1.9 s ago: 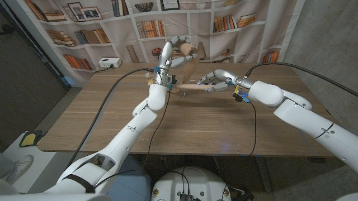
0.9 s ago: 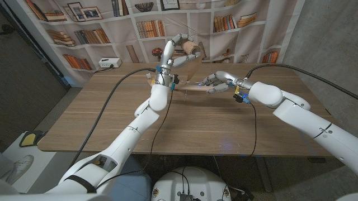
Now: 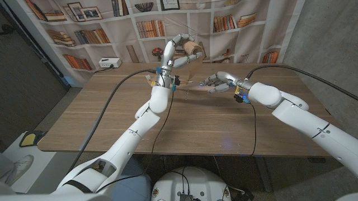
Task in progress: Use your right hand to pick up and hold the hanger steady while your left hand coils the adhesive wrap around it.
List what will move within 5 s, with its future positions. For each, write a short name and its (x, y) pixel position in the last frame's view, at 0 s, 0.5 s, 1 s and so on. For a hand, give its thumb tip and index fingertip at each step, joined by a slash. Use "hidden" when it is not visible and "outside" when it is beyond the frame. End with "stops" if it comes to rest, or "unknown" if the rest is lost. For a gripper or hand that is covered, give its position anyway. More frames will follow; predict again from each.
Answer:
wooden clip hanger: (185, 87) (185, 85) (187, 82) (189, 78) (192, 75) (197, 72) (202, 69) (207, 66) (211, 64) (212, 61) (212, 58)
tan adhesive wrap roll: (192, 48) (191, 48) (191, 49) (192, 50) (192, 52) (189, 55) (184, 59) (181, 63) (178, 68) (174, 72) (170, 77)
left hand: (202, 54)/(194, 40) (201, 54)/(194, 41) (201, 54)/(193, 41) (201, 55)/(193, 42) (201, 57)/(193, 43) (199, 59)/(190, 47) (195, 63)/(186, 51) (191, 67)/(182, 55) (188, 71)/(179, 60) (184, 75)/(175, 65) (181, 79)/(171, 70)
right hand: (208, 92)/(200, 85) (208, 89)/(200, 83) (209, 87)/(201, 79) (211, 84)/(204, 76) (214, 82)/(208, 74) (219, 80)/(213, 72) (223, 78)/(218, 70) (227, 76)/(222, 67) (231, 74)/(227, 65) (233, 72)/(228, 63) (234, 70)/(229, 61)

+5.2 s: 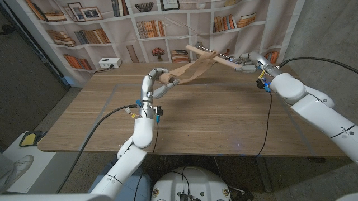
wooden clip hanger: (212, 57) (208, 53) (205, 51) (203, 51) (198, 52) (189, 54) (180, 57) (176, 61) (174, 65) (174, 69) (175, 73)
tan adhesive wrap roll: (168, 79) (164, 80) (159, 80) (152, 79) (149, 77) (151, 76) (152, 74) (151, 71) (151, 68) (152, 65) (152, 61)
left hand: (179, 81)/(169, 71) (174, 82)/(165, 73) (170, 81)/(160, 73) (163, 81)/(153, 72) (160, 79)/(150, 71) (161, 78)/(151, 69) (162, 76)/(151, 67) (161, 74)/(151, 64) (160, 71)/(149, 61) (159, 69)/(150, 57) (159, 66)/(153, 55)
right hand: (234, 69)/(229, 60) (232, 67)/(227, 57) (229, 66)/(223, 55) (227, 66)/(221, 55) (222, 66)/(216, 56) (215, 68)/(209, 58) (208, 70)/(201, 60) (205, 74)/(197, 63) (203, 76)/(195, 66) (203, 79)/(194, 69) (204, 82)/(196, 73)

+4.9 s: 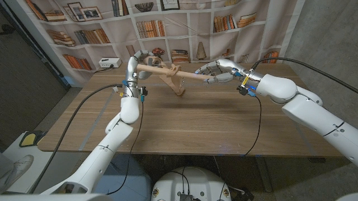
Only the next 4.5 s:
wooden clip hanger: (175, 73) (179, 75) (183, 77) (186, 80) (184, 85) (184, 86) (182, 86) (181, 85) (181, 83) (181, 81)
tan adhesive wrap roll: (153, 61) (151, 60) (150, 59) (149, 58) (151, 58) (152, 58) (150, 58) (147, 58) (146, 60) (146, 62)
left hand: (159, 66)/(153, 55) (158, 66)/(152, 54) (157, 65)/(151, 53) (157, 64)/(151, 52) (159, 64)/(153, 52) (161, 63)/(154, 51) (160, 62)/(151, 50) (157, 62)/(147, 49) (155, 63)/(145, 51) (155, 66)/(144, 54)
right hand: (204, 82)/(195, 73) (208, 83)/(199, 74) (212, 84)/(202, 75) (214, 85)/(205, 77) (212, 88)/(202, 81) (210, 89)/(201, 82) (208, 89)/(199, 82) (205, 89)/(197, 82) (204, 88)/(197, 81) (204, 86)/(196, 79)

